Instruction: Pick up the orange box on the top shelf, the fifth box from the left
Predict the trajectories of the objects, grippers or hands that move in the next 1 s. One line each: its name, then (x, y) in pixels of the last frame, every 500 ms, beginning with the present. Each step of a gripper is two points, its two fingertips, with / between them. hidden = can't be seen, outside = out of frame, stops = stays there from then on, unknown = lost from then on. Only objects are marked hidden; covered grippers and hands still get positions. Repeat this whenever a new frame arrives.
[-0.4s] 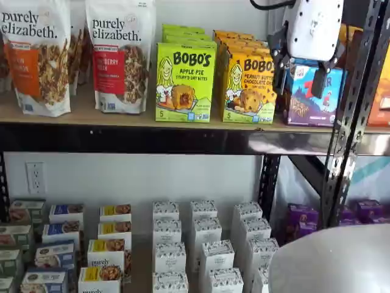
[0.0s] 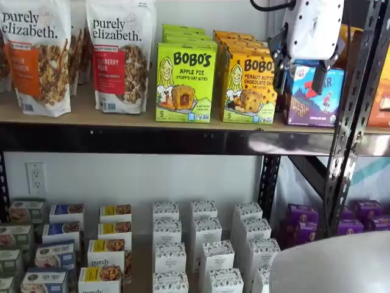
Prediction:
robot gripper: (279, 93)/(317, 93) (278, 92)/(315, 90) (272, 84)/(308, 78)

